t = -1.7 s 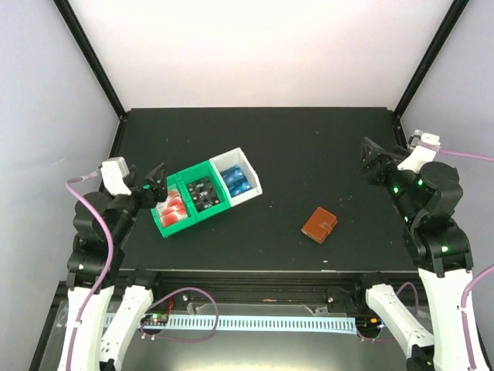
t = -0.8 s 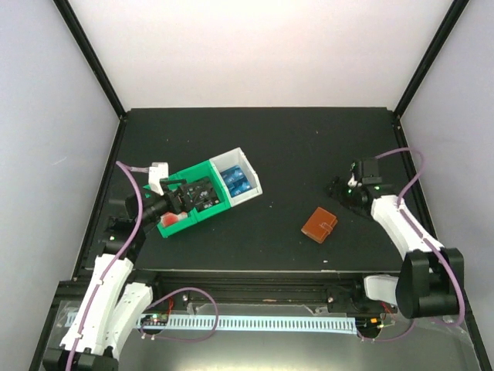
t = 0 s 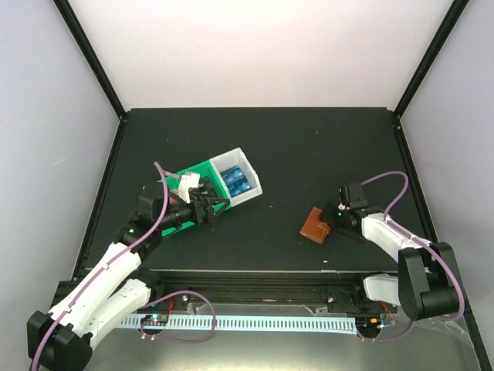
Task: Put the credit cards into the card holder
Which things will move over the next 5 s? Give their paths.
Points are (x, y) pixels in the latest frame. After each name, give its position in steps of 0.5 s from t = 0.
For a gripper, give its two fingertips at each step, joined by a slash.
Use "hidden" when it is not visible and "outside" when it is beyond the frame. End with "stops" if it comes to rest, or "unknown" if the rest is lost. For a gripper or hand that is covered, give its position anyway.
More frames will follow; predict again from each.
brown leather card holder: (316, 225) (311, 221) (291, 211) (269, 203) (259, 194) (256, 184) (261, 184) (265, 176) (270, 159) (265, 182) (259, 185)
robot's left gripper: (212, 197)/(229, 201) (213, 200)/(230, 202) (223, 200)/(239, 202) (253, 208)/(261, 206) (256, 202)/(256, 202) (251, 183)/(252, 185) (255, 180)/(256, 182) (253, 166)/(259, 187) (229, 155)/(250, 185) (244, 186)/(253, 195) (247, 190)/(249, 189)
robot's right gripper: (320, 215)/(333, 223) (320, 213)/(322, 213) (304, 201)/(305, 201) (273, 187)/(274, 188) (269, 183)/(274, 186) (284, 173)/(291, 184) (270, 168)/(275, 182) (260, 180)/(262, 183) (270, 159)/(272, 160) (264, 183)/(266, 182) (262, 186)/(262, 186)

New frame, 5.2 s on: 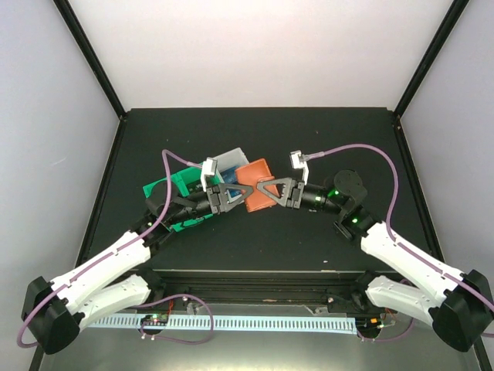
brown leather card holder: (257, 185) (255, 198) (252, 209) (250, 210) (249, 210) (249, 210) (249, 215) (249, 225) (250, 236) (268, 233) (270, 231)
robot's left gripper: (251, 190)/(252, 189) (249, 200)/(249, 200) (247, 210)/(248, 210) (244, 211)/(245, 211) (244, 210)/(245, 211) (244, 211)/(245, 211) (234, 209)/(248, 211) (226, 219)/(246, 220) (227, 226)/(243, 226) (228, 228)/(242, 228) (235, 230)/(245, 230)
robot's right gripper: (257, 186)/(258, 185) (260, 189)/(268, 187) (250, 199)/(268, 195) (259, 203)/(275, 201) (265, 202)/(282, 199) (262, 206)/(269, 205) (263, 207)/(264, 207) (273, 221)/(274, 221) (258, 228)/(258, 228) (265, 231)/(265, 231) (264, 230)/(265, 231)

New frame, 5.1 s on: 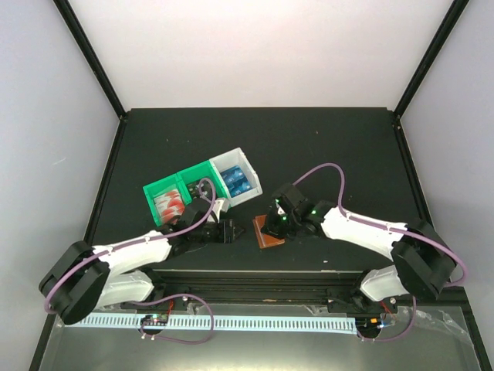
brown leather card holder: (269, 231) (250, 234) (250, 233) (252, 232) (254, 231) (255, 231) (258, 231) (260, 231) (261, 230) (268, 227) (262, 229)
robot's right gripper: (262, 230)/(263, 230) (255, 229)/(255, 229) (259, 230)/(259, 230) (286, 227)/(287, 228) (286, 221)/(296, 221) (260, 210)/(274, 209) (258, 227)/(263, 226) (250, 236)/(269, 229) (248, 237)/(269, 227) (257, 229)/(270, 224) (250, 231)/(261, 228)

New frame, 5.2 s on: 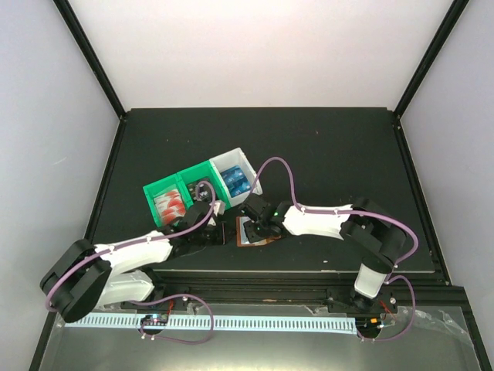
brown leather card holder: (260, 230) (259, 231) (259, 233) (259, 233) (260, 233) (267, 232) (276, 231) (274, 228) (270, 225) (258, 232) (256, 234)
robot's right gripper: (247, 234)/(257, 231) (246, 236)/(254, 234) (245, 236)/(258, 231) (243, 239)/(262, 231) (248, 235)/(261, 230) (262, 229)/(279, 224) (266, 227)/(284, 223) (266, 226)/(285, 222) (266, 226)/(276, 224) (252, 235)/(259, 234) (250, 235)/(256, 235)

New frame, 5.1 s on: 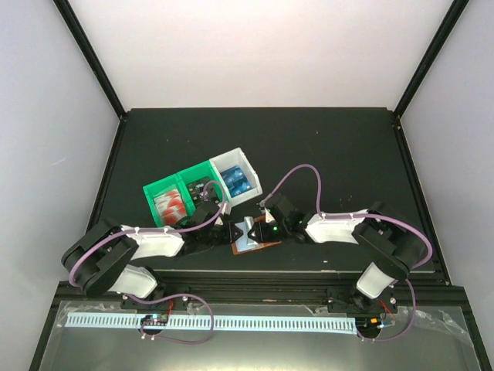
robot's right gripper: (249, 235)/(257, 234) (267, 224)/(282, 221) (272, 215)/(286, 212) (250, 240)/(254, 238) (250, 236)/(254, 234) (260, 225)/(271, 223) (266, 228)/(283, 222) (281, 218)/(286, 216) (260, 224)/(261, 223) (251, 240)/(253, 239) (250, 235)/(253, 234)

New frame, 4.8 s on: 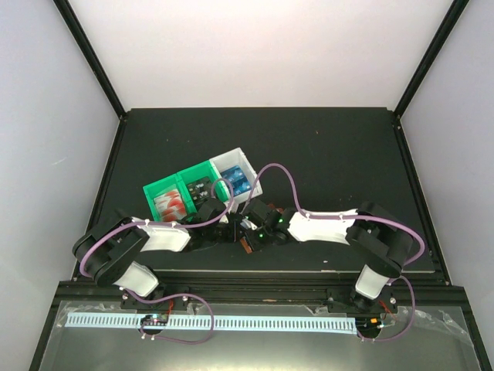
green and white three-compartment card bin: (203, 192) (203, 192) (203, 192) (203, 192) (203, 192) (203, 192) (203, 192) (203, 192) (204, 192) (210, 190) (216, 187)
robot's left gripper: (246, 232)/(246, 232) (246, 232)/(246, 232) (246, 232)/(246, 232) (242, 233)/(244, 233) (233, 195)/(241, 196) (220, 184)/(229, 185) (216, 184)/(229, 187) (208, 185)/(219, 192) (202, 183)/(215, 191) (214, 174)/(229, 184) (212, 177)/(226, 187)
robot's right gripper: (249, 240)/(251, 239) (261, 227)/(269, 225) (259, 232)/(277, 225) (256, 234)/(275, 225) (262, 232)/(275, 227) (264, 229)/(279, 226) (268, 224)/(279, 222) (272, 220)/(283, 217) (276, 218)/(287, 214) (276, 218)/(287, 214) (275, 208)/(286, 206)

